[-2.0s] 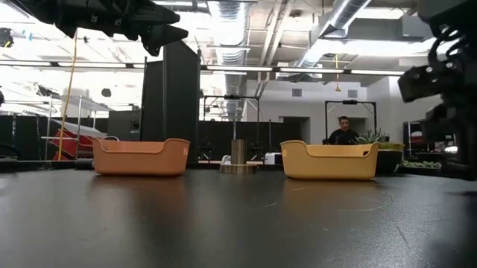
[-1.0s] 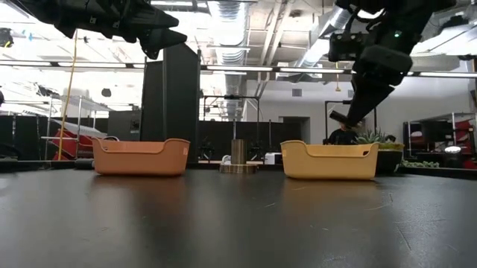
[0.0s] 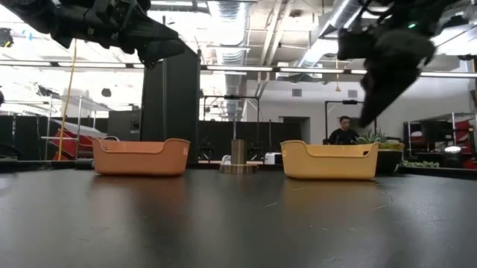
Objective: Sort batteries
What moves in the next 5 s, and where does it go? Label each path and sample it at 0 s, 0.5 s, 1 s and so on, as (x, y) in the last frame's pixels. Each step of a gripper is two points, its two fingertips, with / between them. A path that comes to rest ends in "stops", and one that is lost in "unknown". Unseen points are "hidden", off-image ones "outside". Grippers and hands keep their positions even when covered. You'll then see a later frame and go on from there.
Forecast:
black and copper battery: hidden hidden hidden hidden hidden hidden hidden hidden (416, 152) (301, 111) (288, 95)
left gripper: (185, 49)/(178, 34) (199, 37)/(191, 21) (210, 46)/(200, 29) (215, 49)/(204, 33) (215, 49)/(204, 33) (215, 49)/(204, 33) (216, 47)/(206, 30) (219, 42)/(210, 24) (223, 37)/(215, 18) (206, 15)/(199, 3) (183, 31)/(176, 18)
right gripper: (359, 127)/(363, 124) (476, 153)/(476, 147) outside outside outside outside outside outside (405, 157)/(402, 152) (293, 113)/(291, 107) (282, 95)/(280, 90)

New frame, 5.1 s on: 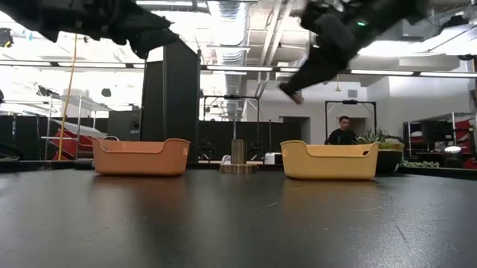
black and copper battery: (291, 94) (334, 120) hidden hidden hidden hidden hidden hidden hidden hidden hidden
left gripper: (179, 36)/(171, 23) (177, 42)/(171, 31) (178, 43)/(172, 32) (179, 44)/(173, 32) (180, 45)/(175, 32) (179, 43)/(173, 29) (177, 40)/(171, 26) (177, 40)/(171, 27) (177, 40)/(170, 28) (177, 57)/(168, 44) (187, 78)/(180, 70)
right gripper: (286, 94)/(285, 89) (328, 119)/(326, 114) outside outside outside outside outside outside outside outside (414, 199)/(410, 193)

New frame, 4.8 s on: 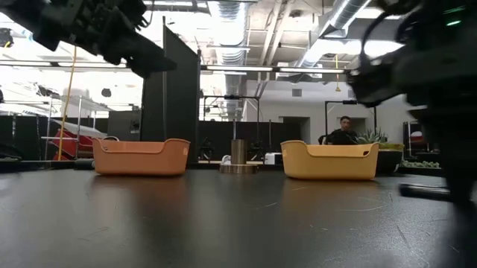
silver and black battery: (431, 193) (332, 182) (275, 165) (221, 122) (188, 91) (165, 94) (145, 113) hidden hidden hidden hidden
left gripper: (177, 67)/(166, 54) (202, 95)/(199, 90) (198, 60)/(195, 55) (175, 46)/(168, 36) (160, 39)/(151, 27) (152, 37)/(144, 25) (142, 51)/(136, 40) (125, 84)/(124, 79) (112, 96)/(113, 92) (101, 121)/(103, 116) (90, 145)/(93, 140)
right gripper: (462, 205)/(458, 197) (350, 191)/(347, 185) (293, 179)/(290, 173) (228, 135)/(226, 129) (191, 103)/(188, 97) (167, 103)/(165, 97) (162, 111)/(164, 107) (211, 98)/(219, 99) (291, 98)/(292, 94) (313, 102)/(313, 98) (335, 106)/(335, 102)

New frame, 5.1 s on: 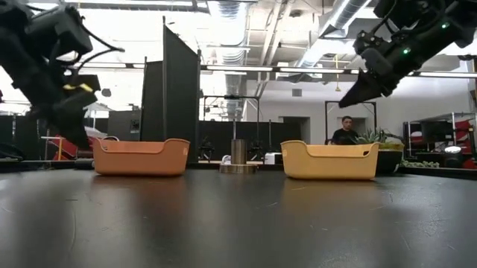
orange plastic bin: (141, 157) (141, 157) (145, 157) (151, 157) (157, 157) (159, 157) (162, 158) stops
yellow plastic bin: (329, 160) (329, 160) (329, 160) (314, 160) (294, 159) (283, 159) (272, 159) (262, 159) stops
left gripper: (88, 150)/(91, 145) (92, 161)/(95, 155) (99, 161)/(102, 156) (106, 160)/(109, 156) (113, 160)/(116, 156) (115, 161)/(119, 156) (118, 163)/(122, 157) stops
right gripper: (339, 107)/(339, 103) (368, 135)/(367, 130) (375, 153)/(373, 148) (358, 157)/(357, 152) (338, 158)/(335, 153) (326, 156)/(324, 151) (315, 154)/(313, 149) (304, 152)/(302, 147) (289, 109)/(288, 104) (263, 138)/(261, 133) (239, 169)/(240, 160)

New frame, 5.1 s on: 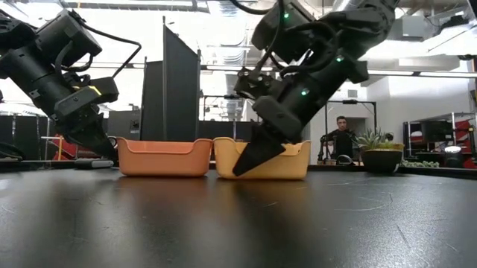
left gripper: (118, 164)/(123, 158) (118, 164)/(123, 158) (119, 162)/(124, 156) (121, 155)/(125, 150) (118, 156)/(121, 150) (122, 126)/(123, 121) (126, 96)/(125, 92) (127, 84)/(126, 80) stops
right gripper: (235, 175)/(236, 165) (233, 170)/(232, 164) (231, 169)/(230, 163) (227, 164)/(227, 158) (237, 161)/(238, 155) (269, 135)/(269, 129) (300, 108)/(301, 104) (322, 96)/(322, 93) (336, 94)/(336, 90) (350, 91)/(350, 88) (359, 85)/(359, 82)

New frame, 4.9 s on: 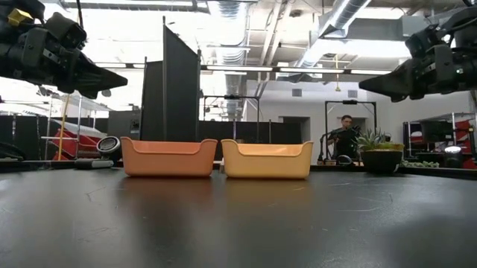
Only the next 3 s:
right gripper: (359, 86)/(359, 83) (363, 81)/(363, 78) stops

